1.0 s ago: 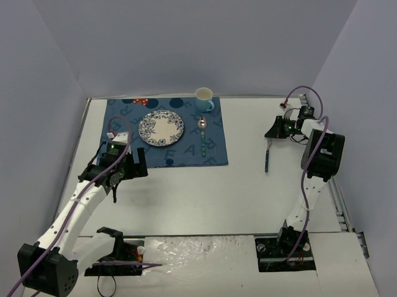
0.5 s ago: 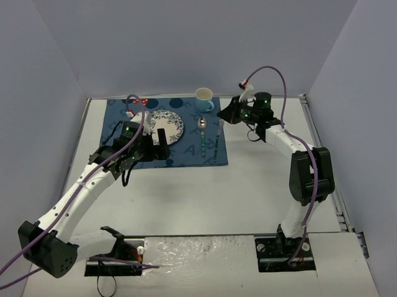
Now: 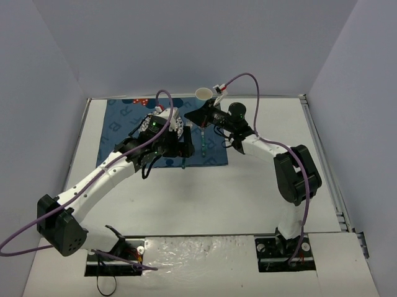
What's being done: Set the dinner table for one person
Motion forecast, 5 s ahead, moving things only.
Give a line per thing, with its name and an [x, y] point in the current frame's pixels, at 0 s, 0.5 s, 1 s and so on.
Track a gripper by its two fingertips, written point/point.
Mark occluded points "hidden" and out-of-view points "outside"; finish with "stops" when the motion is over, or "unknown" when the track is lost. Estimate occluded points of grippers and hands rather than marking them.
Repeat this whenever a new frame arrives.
fork with green handle: [187, 142] [184, 142] [182, 141] [169, 138] [137, 134] [124, 133] [120, 133] [120, 135] [120, 139] [121, 142] [122, 142]
robot's left gripper: [176, 148]/[196, 149] [182, 147]/[194, 148] [187, 146]/[188, 146] [174, 146]/[175, 146] [134, 141]/[135, 141] [126, 137]/[127, 137] [123, 136]/[124, 136] [124, 140]/[125, 140] [124, 142]/[125, 142] [121, 142]/[126, 142] [105, 124]/[123, 122]
robot's right gripper: [185, 114]/[185, 114] [182, 114]/[182, 114] [181, 114]/[181, 114] [183, 120]/[195, 117] [238, 107]/[256, 108] [241, 116]/[259, 116] [242, 117]/[261, 117] [242, 117]/[260, 117] [241, 119]/[260, 119] [241, 119]/[260, 119] [253, 113]/[275, 112]

